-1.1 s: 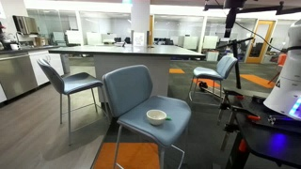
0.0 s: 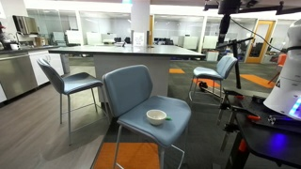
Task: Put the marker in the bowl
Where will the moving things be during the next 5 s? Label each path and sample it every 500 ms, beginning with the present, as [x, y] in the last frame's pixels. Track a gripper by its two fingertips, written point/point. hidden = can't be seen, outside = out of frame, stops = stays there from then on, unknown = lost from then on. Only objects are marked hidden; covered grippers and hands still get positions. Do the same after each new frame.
green marker: [163, 118] [163, 118] [163, 118] [163, 118] [163, 118] [163, 118] [163, 118] [163, 118] [163, 118] [163, 113] [161, 105]
gripper: [220, 41]/[220, 43] [200, 68]/[203, 73] [191, 91]/[193, 97] [181, 103]/[183, 109] [177, 107]/[179, 113] [177, 107]/[178, 113] [172, 110]/[174, 117] [169, 114]/[171, 120] [169, 117]/[170, 119] [170, 112]/[170, 114] [168, 105]/[168, 107]

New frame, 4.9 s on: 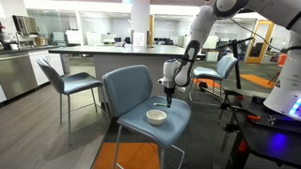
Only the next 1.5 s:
green marker: [162, 105] [159, 106] [157, 110] [159, 114]

